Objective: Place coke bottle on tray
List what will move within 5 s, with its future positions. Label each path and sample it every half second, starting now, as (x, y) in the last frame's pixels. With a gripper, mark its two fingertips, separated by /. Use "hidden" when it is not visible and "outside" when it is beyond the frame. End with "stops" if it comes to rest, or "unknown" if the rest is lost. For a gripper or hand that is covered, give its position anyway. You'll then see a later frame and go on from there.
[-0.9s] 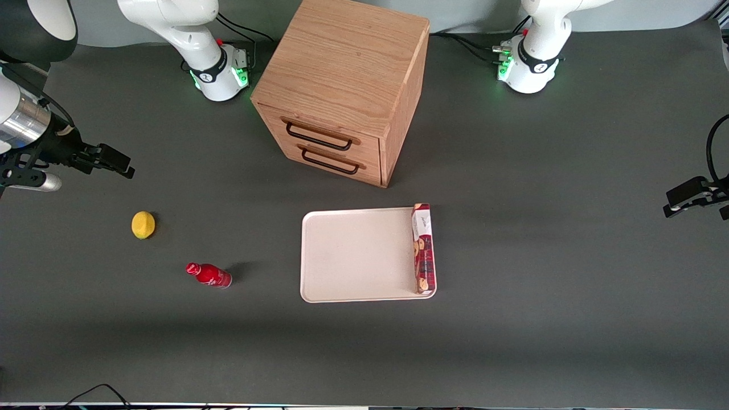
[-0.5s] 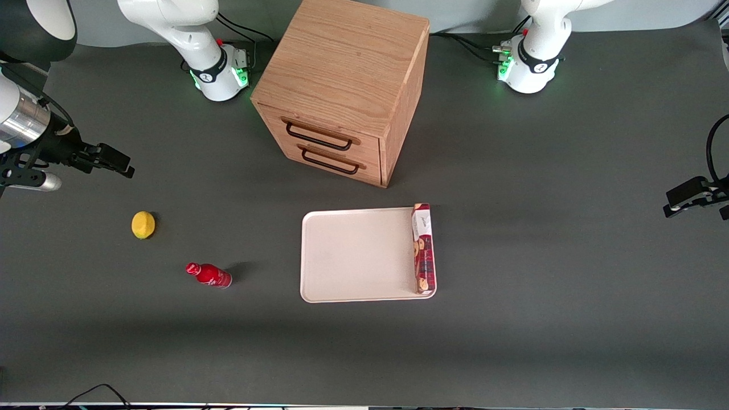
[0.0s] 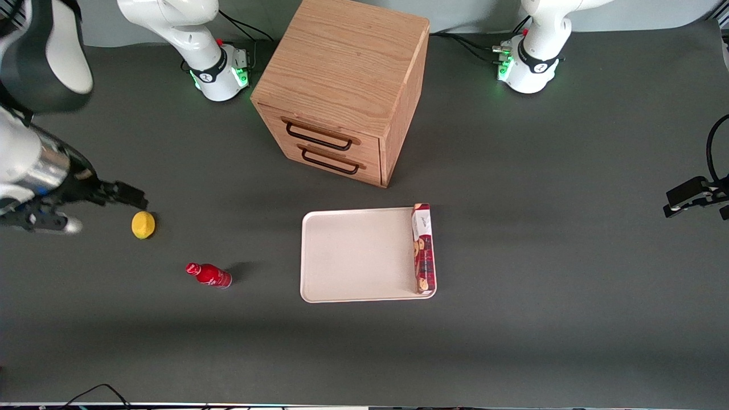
red coke bottle: (210, 276) (210, 276) (210, 276) (209, 276) (211, 274) (237, 254) (299, 240) (316, 235) stops
gripper: (107, 202)/(145, 205) (163, 260)/(196, 262) (177, 269)/(208, 271) (191, 270)/(202, 271) (186, 271)/(198, 272) (226, 241)/(239, 243) (290, 230)/(301, 234) (305, 233)/(316, 238) (267, 232)/(299, 246) (136, 193)/(178, 204) (93, 191)/(132, 199)

